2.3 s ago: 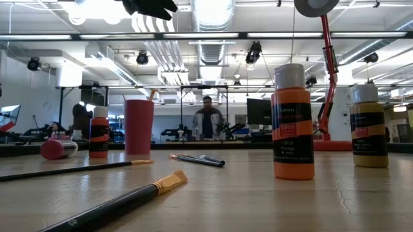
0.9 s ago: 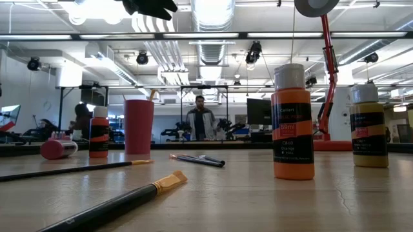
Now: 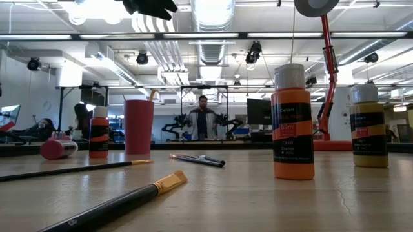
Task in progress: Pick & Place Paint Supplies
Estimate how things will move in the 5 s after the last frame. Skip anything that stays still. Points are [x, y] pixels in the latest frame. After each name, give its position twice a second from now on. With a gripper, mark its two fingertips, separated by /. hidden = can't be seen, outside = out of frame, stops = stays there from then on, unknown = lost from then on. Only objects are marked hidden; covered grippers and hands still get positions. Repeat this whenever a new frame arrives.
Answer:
robot's left gripper: [170, 18]/[176, 10] [170, 18]/[176, 10] [169, 20]/[176, 11] [164, 27]/[171, 15] [159, 48]/[170, 34] [155, 92]/[169, 84] [147, 123]/[165, 119] [141, 144]/[159, 144] [141, 156]/[160, 159] [139, 161]/[158, 164] [146, 162]/[155, 163]
robot's right gripper: outside outside outside outside outside outside [301, 15]/[301, 15] [304, 36]/[304, 36] stops

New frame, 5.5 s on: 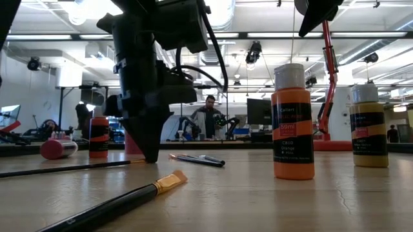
thin black paintbrush: [71, 168] [107, 120] [144, 72] [152, 47] [161, 61] [152, 68] [146, 84] [141, 100] [139, 109] [138, 116] [138, 123]
robot's left gripper: [151, 162]/[151, 162] [175, 119]/[175, 119] [190, 48]/[190, 48] [174, 20]/[174, 20] [177, 35]/[177, 35] [159, 41]/[159, 41] [152, 56]/[152, 56] [147, 75]/[147, 75] [149, 83]/[149, 83] [151, 93]/[151, 93] [151, 90]/[155, 90]

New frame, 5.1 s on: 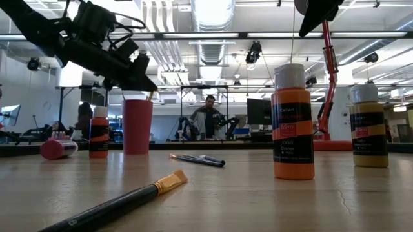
robot's left gripper: [152, 89]/[156, 88] [164, 60]/[168, 58] [167, 22]/[171, 17] [161, 1]/outside outside [159, 2]/outside [159, 5]/outside stops
robot's right gripper: [302, 36]/[302, 36] [302, 36]/[302, 36] [302, 36]/[302, 36] [318, 34]/[317, 37] [345, 34]/[339, 45] [361, 41]/[348, 56] [358, 66]/[349, 74] [375, 83]/[365, 88] [376, 82]/[362, 90] [378, 83]/[360, 92] [372, 80]/[357, 87]

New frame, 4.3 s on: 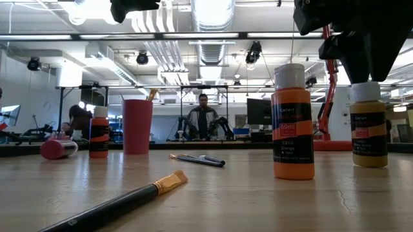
yellow paint bottle: [368, 126] [368, 127] [367, 127] [367, 127] [367, 127] [367, 127] [367, 127] [370, 127] [360, 57] hidden hidden
robot's right gripper: [378, 82]/[360, 91] [378, 84]/[362, 91] [370, 69]/[356, 79] [370, 74]/[354, 85] [374, 94]/[358, 101] [369, 93]/[353, 102] [367, 96]/[355, 103] [371, 97]/[362, 101] [361, 27]/[353, 37] outside outside

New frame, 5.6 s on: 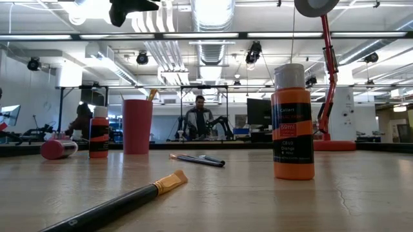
robot's left gripper: [159, 8]/outside [158, 8]/outside [158, 8]/[161, 0] [157, 10]/[160, 3] [157, 10]/[160, 3] [157, 10]/[160, 3] [157, 10]/[160, 3] [157, 10]/[160, 3] [157, 10]/[160, 3] [158, 9]/[161, 1] [155, 18]/[158, 8]
robot's right gripper: outside outside outside outside outside outside outside outside outside [345, 12]/[337, 21] [329, 15]/[326, 22]

